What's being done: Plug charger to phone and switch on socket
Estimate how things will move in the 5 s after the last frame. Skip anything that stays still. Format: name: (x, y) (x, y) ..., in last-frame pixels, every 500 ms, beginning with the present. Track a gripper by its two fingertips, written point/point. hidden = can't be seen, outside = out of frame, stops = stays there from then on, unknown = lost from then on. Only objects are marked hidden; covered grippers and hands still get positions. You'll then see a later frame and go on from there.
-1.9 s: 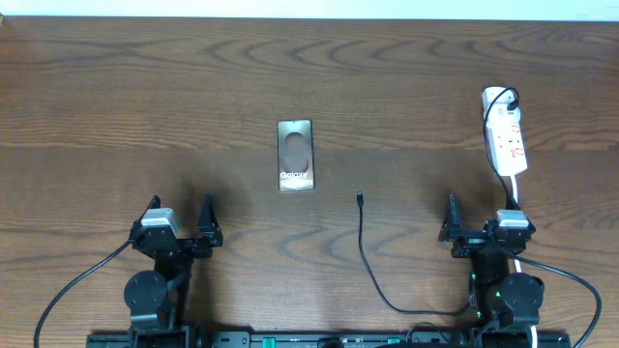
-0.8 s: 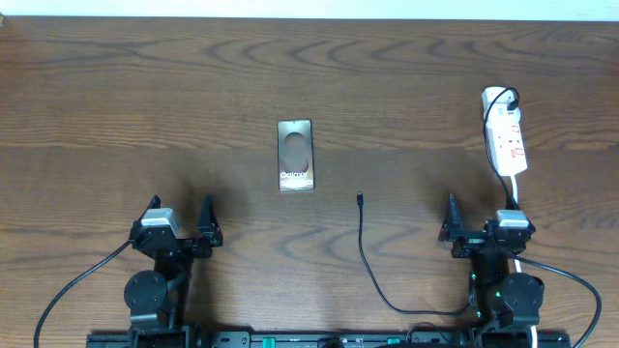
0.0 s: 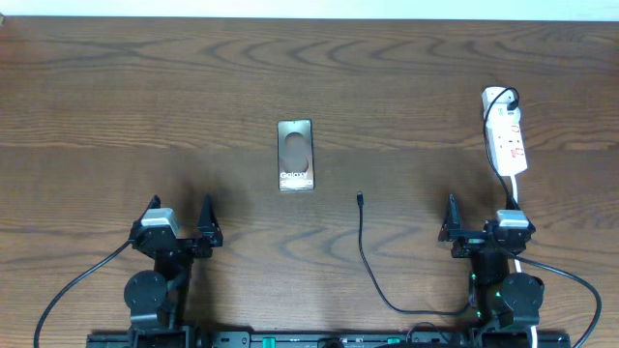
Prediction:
robot's left gripper: (156, 199)/(205, 199) (183, 186)/(233, 212) (175, 145)/(231, 179) (222, 75)/(261, 110) (194, 104)/(248, 113) (242, 113)/(292, 125) (256, 133)/(302, 131) (273, 146)/(314, 148) (282, 141)/(322, 145) (262, 129)/(306, 130) (251, 136)/(298, 140)

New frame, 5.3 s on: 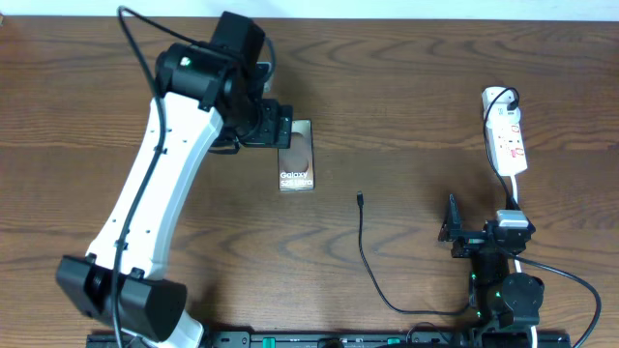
robot's left gripper: (242, 135)/(290, 138) (252, 129)/(297, 126) (273, 126)/(318, 128) (273, 140)/(314, 142) (278, 139)/(318, 140) (278, 149)/(317, 150) (279, 149)/(318, 150) (278, 153)/(317, 154) stops

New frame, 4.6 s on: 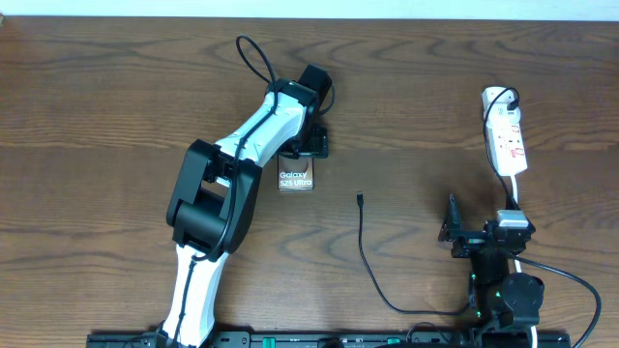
Galaxy smartphone: (295, 155) (294, 155) (293, 155) (293, 155) (293, 156) (293, 157) (292, 158) (292, 159) (297, 152) (306, 140) (312, 125)
robot's left gripper: (278, 155)/(316, 156) (279, 156)/(315, 157) (280, 156)/(314, 158) (280, 156)/(314, 157) (280, 156)/(313, 158) (278, 159)/(317, 160) (279, 162)/(312, 163) (279, 165)/(309, 166) (282, 142)/(314, 142) (304, 151)/(335, 146) (306, 137)/(325, 113)

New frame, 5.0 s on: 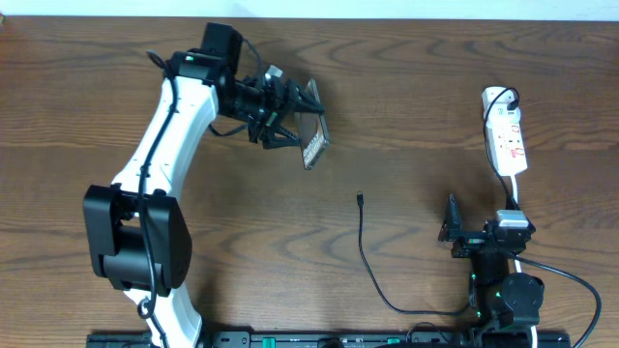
Galaxy smartphone: (312, 125) (315, 120) (317, 117) stops
robot's left gripper: (306, 137)/(325, 113) (312, 132)/(324, 101) (314, 132)/(325, 99) (315, 132)/(325, 98) (317, 129)/(326, 93) stops
robot's right gripper: (451, 197)/(506, 197) (451, 197)/(506, 197) (447, 197)/(500, 197) (415, 211)/(424, 213) (408, 224)/(408, 221) (426, 231)/(460, 239) (416, 212)/(456, 211) (347, 190)/(406, 177) (324, 122)/(380, 130) (341, 119)/(400, 135) (510, 109)/(567, 153)

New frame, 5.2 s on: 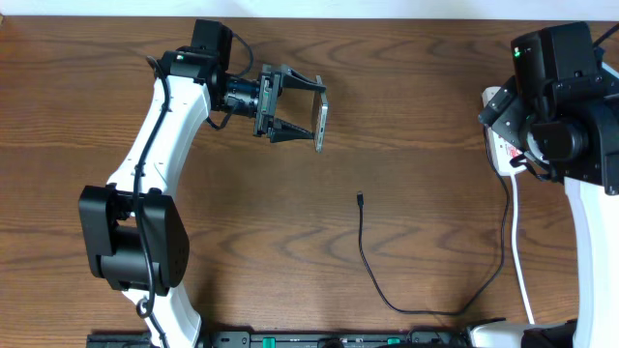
robot's right gripper: (506, 111)/(564, 152) (501, 112)/(560, 152) (501, 112)/(560, 152) (501, 112)/(560, 152) (501, 112)/(560, 152) (501, 112)/(560, 152) (483, 109)/(539, 149) (331, 106)/(384, 106) (286, 124)/(330, 118) (292, 123)/(330, 122) (302, 118)/(331, 119)

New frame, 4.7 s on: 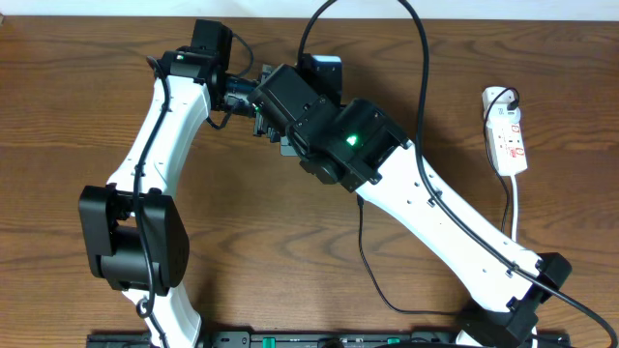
robot's right gripper: (300, 120)/(329, 120) (309, 116)/(333, 117) (315, 117)/(332, 117) (317, 117)/(328, 118) (319, 118)/(326, 118) (322, 118)/(322, 118) (322, 117)/(322, 117) (325, 115)/(325, 115) stops

